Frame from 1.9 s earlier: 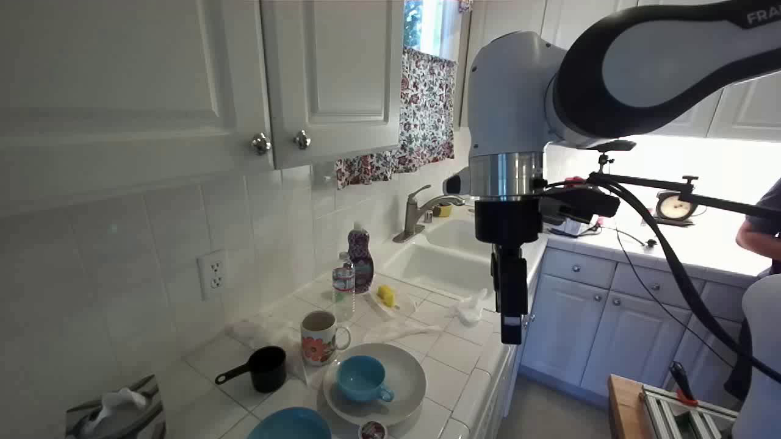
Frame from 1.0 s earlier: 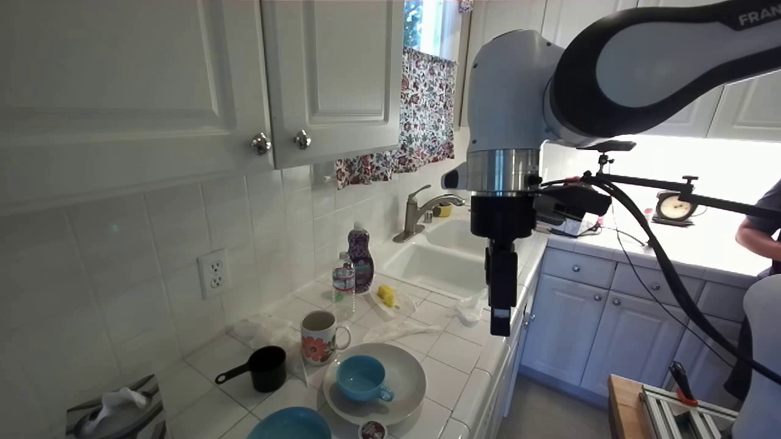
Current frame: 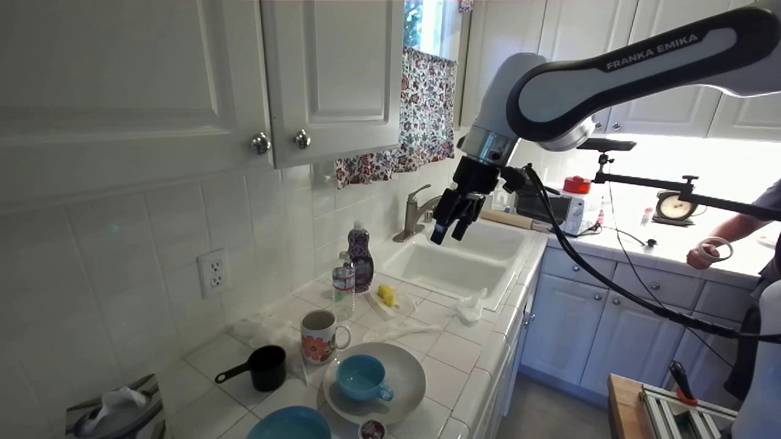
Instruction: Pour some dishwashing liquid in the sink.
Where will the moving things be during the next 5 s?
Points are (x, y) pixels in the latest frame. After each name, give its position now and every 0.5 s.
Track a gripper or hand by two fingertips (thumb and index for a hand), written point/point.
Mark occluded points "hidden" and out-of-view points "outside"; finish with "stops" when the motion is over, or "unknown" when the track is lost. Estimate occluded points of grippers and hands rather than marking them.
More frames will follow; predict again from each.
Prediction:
human hand: (707, 249)/(702, 263) (674, 248)/(670, 261) outside (772, 260)/(779, 272) (761, 253)/(759, 268) (744, 252)/(740, 267) (736, 252)/(732, 265) (730, 251)/(727, 263) outside outside outside
gripper: (455, 239)/(436, 242) (475, 237)/(461, 244) (476, 235)/(463, 242) (475, 233)/(464, 241) (464, 229)/(460, 236) (458, 230)/(459, 235) (457, 231)/(459, 236) (442, 224)/(443, 232) (429, 234)/(435, 242) (429, 235)/(434, 242) (411, 234)/(415, 243)

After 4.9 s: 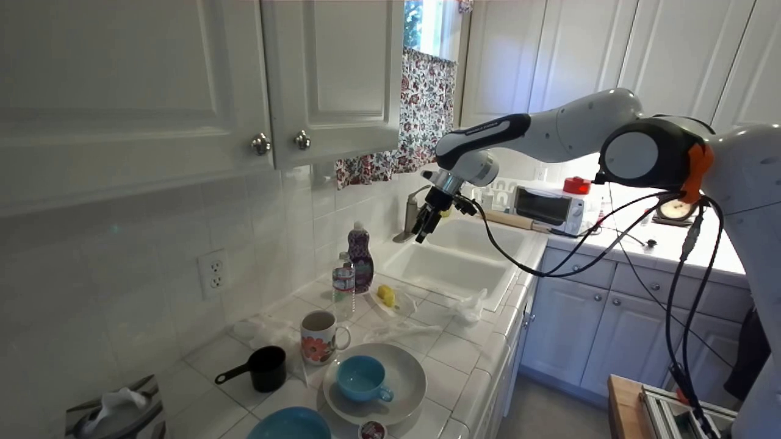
purple dishwashing liquid bottle: (360, 261) (360, 261) (360, 261) (360, 261) (360, 261) (360, 261) (361, 259) (362, 247) (370, 236) (386, 229) (402, 225)
gripper: (415, 234)/(419, 242) (393, 237)/(400, 248) (379, 230)/(387, 241) (369, 236)/(376, 247) (363, 235)/(370, 246) (359, 237)/(364, 247) (359, 239)/(362, 244) (361, 227)/(362, 231) (373, 213)/(373, 217) (386, 210)/(386, 214) (401, 198)/(398, 204)

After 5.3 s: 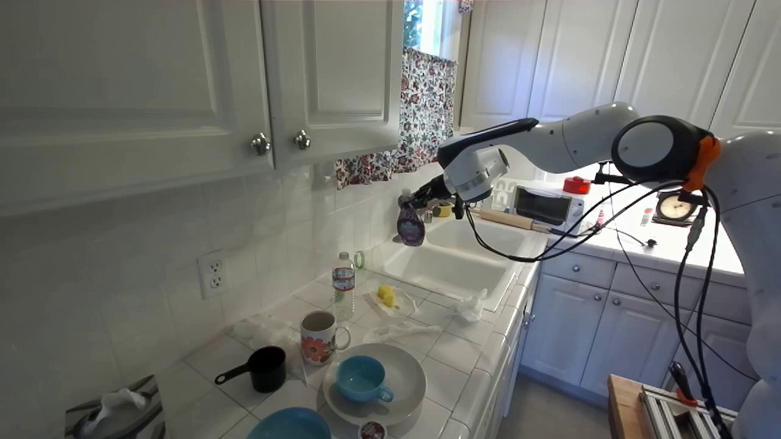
purple dishwashing liquid bottle: (410, 222) (424, 226) (430, 227) (451, 227) (470, 233) hidden hidden hidden hidden hidden hidden
gripper: (410, 200)/(406, 206) (422, 205)/(418, 212) (424, 208)/(420, 215) (448, 208)/(444, 216) (461, 222)/(460, 231) (463, 225)/(465, 236) (460, 219)/(464, 229) stops

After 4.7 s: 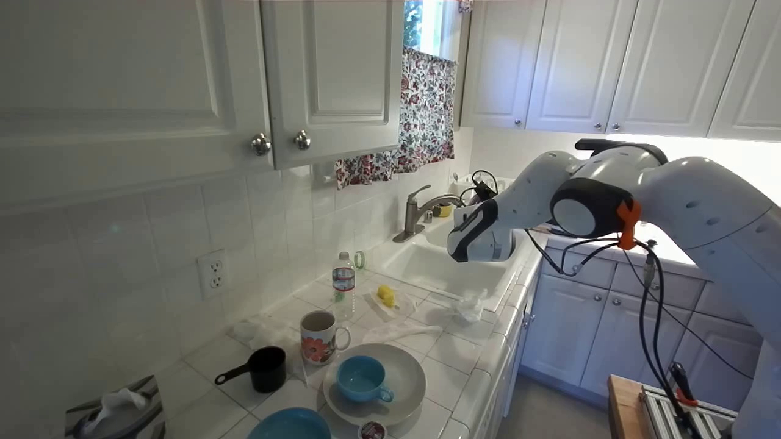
purple dishwashing liquid bottle: hidden hidden hidden (472, 235) (462, 237) (444, 231) (430, 223) (423, 231) (418, 239) (413, 247) (402, 246)
gripper: (457, 219)/(465, 226) (455, 222)/(462, 230) (459, 222)/(463, 231) (462, 220)/(463, 230) (456, 223)/(453, 231) (445, 210)/(440, 215) (436, 201)/(432, 204) (430, 210)/(428, 213) (429, 213)/(428, 215) (418, 226)/(417, 228) (402, 225)/(401, 230)

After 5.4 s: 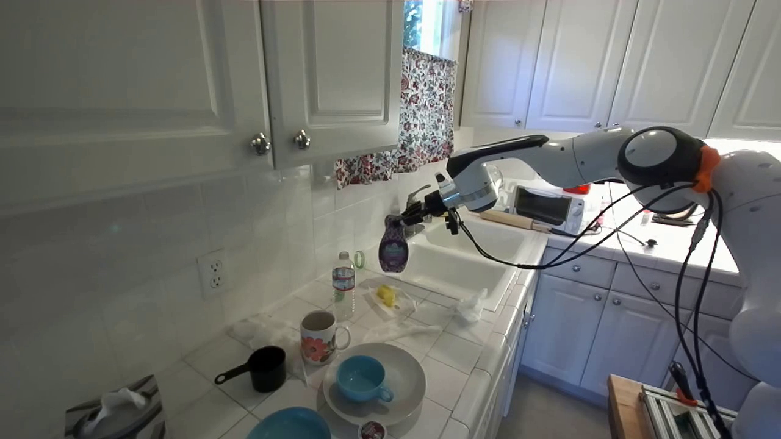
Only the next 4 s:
gripper: (396, 222)/(395, 227) (390, 225)/(389, 229) (388, 230)/(386, 234) (388, 231)/(386, 235) (389, 228)/(386, 234) (393, 220)/(389, 228) (407, 209)/(406, 217) (439, 202)/(442, 215) (464, 204)/(474, 218)

